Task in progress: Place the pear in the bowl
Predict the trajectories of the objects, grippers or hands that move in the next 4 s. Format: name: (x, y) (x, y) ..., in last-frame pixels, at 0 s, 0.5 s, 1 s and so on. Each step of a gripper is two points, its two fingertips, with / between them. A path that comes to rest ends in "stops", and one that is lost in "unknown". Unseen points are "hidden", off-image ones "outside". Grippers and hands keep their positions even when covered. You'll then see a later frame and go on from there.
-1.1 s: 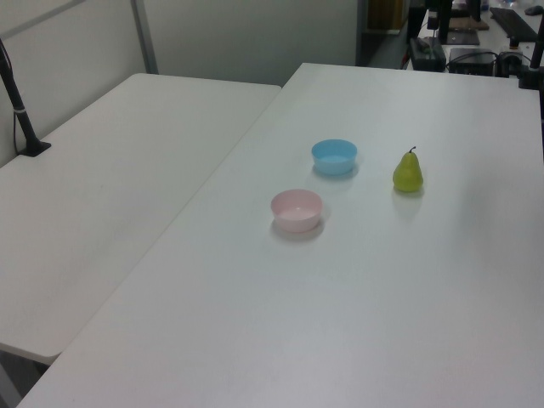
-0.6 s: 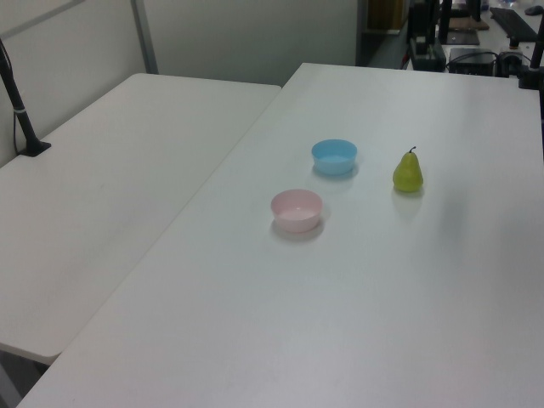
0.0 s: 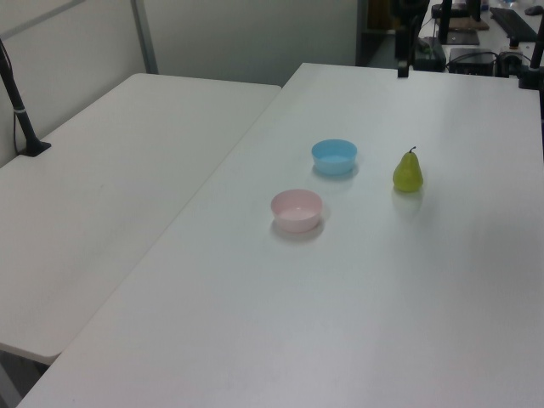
green pear: (408, 173) (408, 173) (408, 173) (407, 173) (402, 171) (383, 163) (344, 161) (310, 180) (294, 196)
gripper: (409, 66)/(403, 78) (385, 127)/(385, 146) (404, 150)/(409, 171) (411, 160)/(417, 180) (409, 165)/(414, 181) (390, 148)/(394, 164) (352, 153)/(354, 168) (317, 175)/(316, 192) (307, 186)/(304, 206)

